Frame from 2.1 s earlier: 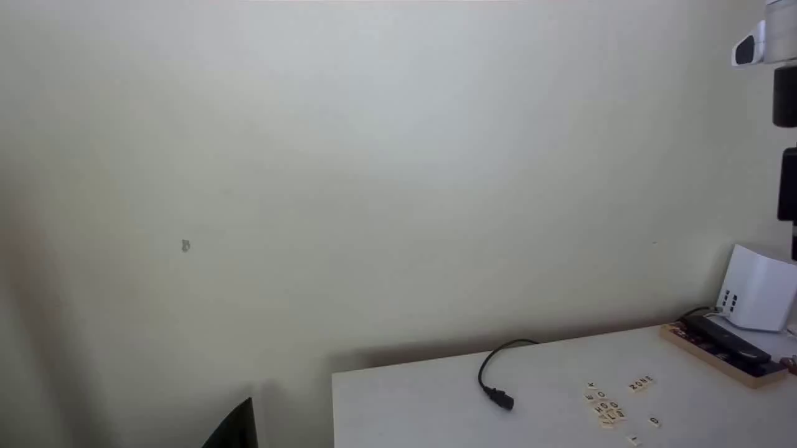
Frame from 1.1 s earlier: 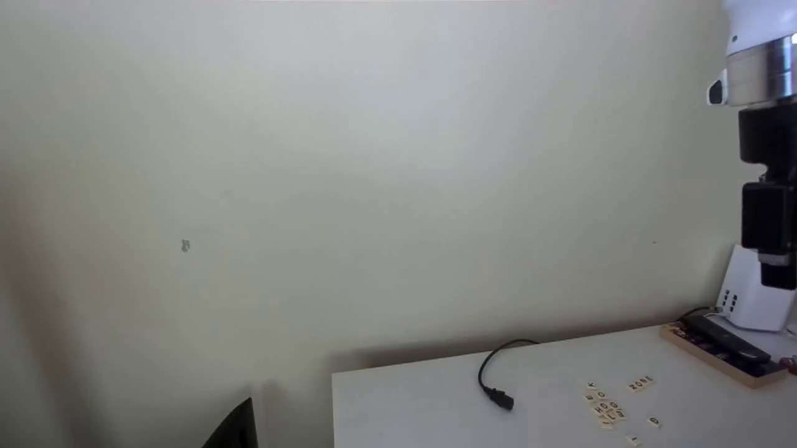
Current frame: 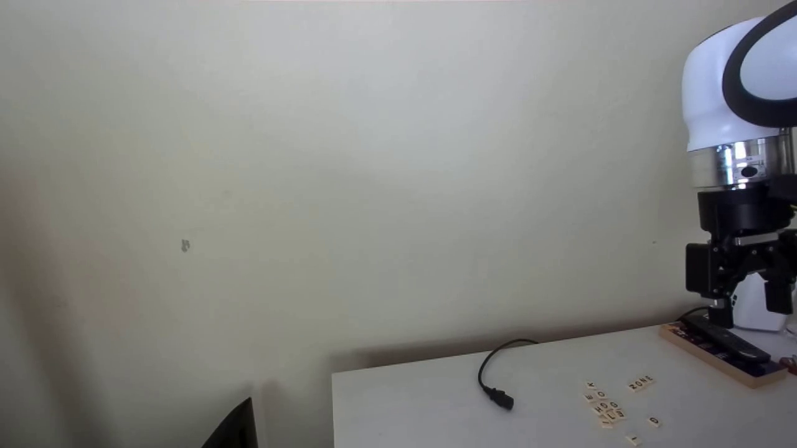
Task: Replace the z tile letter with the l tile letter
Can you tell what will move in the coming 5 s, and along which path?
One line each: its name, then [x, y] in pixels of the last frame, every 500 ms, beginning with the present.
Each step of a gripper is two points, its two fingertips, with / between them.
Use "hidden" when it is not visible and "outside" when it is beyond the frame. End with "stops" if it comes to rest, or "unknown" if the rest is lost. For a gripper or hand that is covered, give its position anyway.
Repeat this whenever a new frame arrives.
cream Z letter tile: [633, 387] [633, 387] [633, 387] [633, 387] [633, 387] [633, 387] [633, 387] [633, 387] [633, 387] [622, 386] [607, 382]
gripper: [777, 311]/[722, 324] [759, 325]/[699, 333] [716, 333]/[662, 338] [707, 334]/[657, 339] [698, 334]/[651, 341] [691, 358]/[655, 364] [656, 368]/[644, 371] [640, 382]/[639, 382] [634, 387]/[634, 387] [624, 386]/[624, 386] [606, 382]/[606, 382]

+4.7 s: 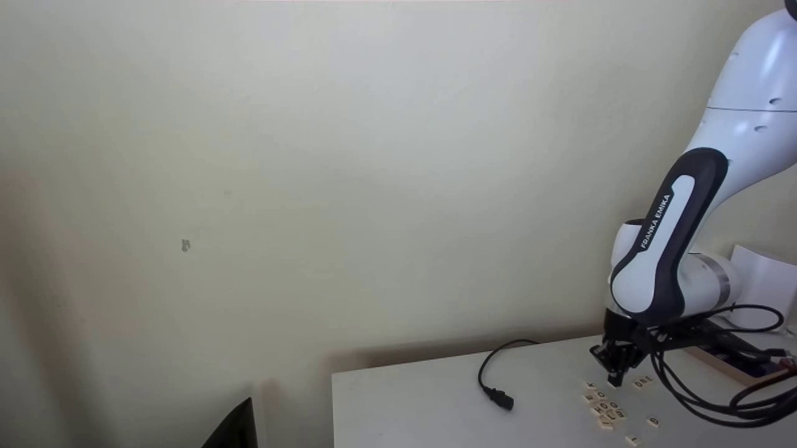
cream Z letter tile: [615, 383] [601, 381] [598, 380] [598, 380] [599, 380] [599, 380] hidden hidden hidden [599, 380] [599, 380]
gripper: [615, 384]/[614, 384] [602, 381]/[601, 381] [596, 378]/[595, 378] [605, 381]/[605, 381] [622, 402]/[622, 402] [620, 413]/[620, 413] [619, 417]/[619, 417] [616, 416]/[616, 416] [614, 418]/[613, 418] [614, 418]/[613, 418] [627, 421]/[627, 421]

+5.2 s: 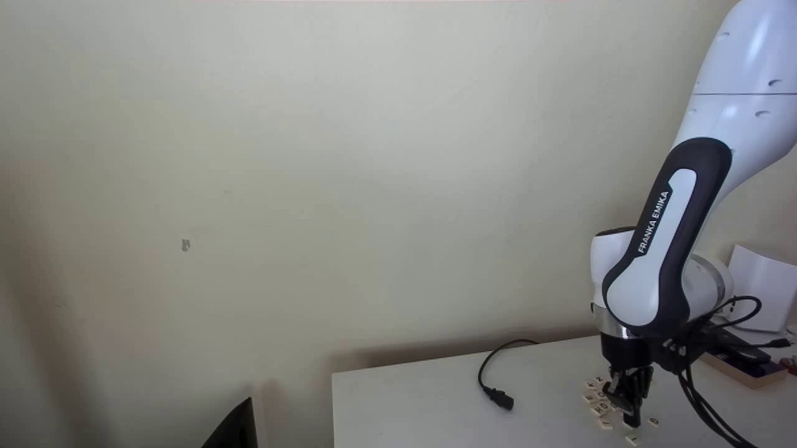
cream L letter tile: [629, 426] [642, 427] [638, 418] [632, 409] [629, 397] [628, 392] [629, 391] stops
gripper: [632, 424]/[632, 424] [646, 425]/[646, 425] [641, 417]/[641, 417] [635, 407]/[635, 407] [631, 396]/[630, 397] [630, 391]/[630, 391] [631, 390]/[630, 390] stops

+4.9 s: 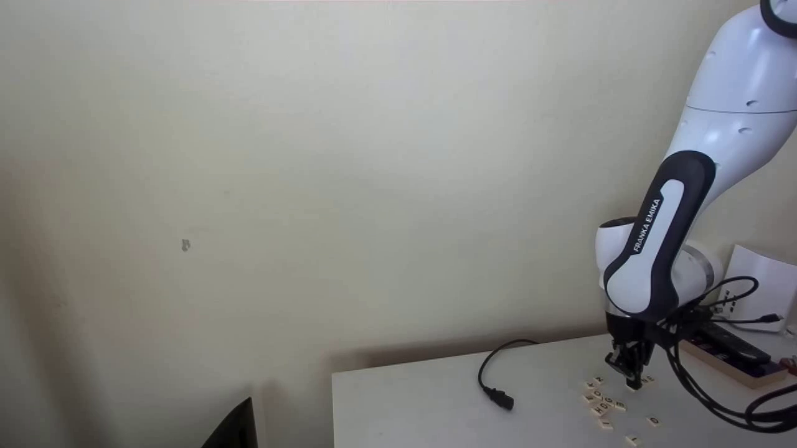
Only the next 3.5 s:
gripper: [635, 387]/[634, 387] [634, 386]/[634, 387] [634, 384]/[634, 384] [638, 374]/[637, 375] [658, 359]/[644, 367] [687, 346]/[654, 360] [700, 340]/[664, 352] [714, 332]/[675, 344]

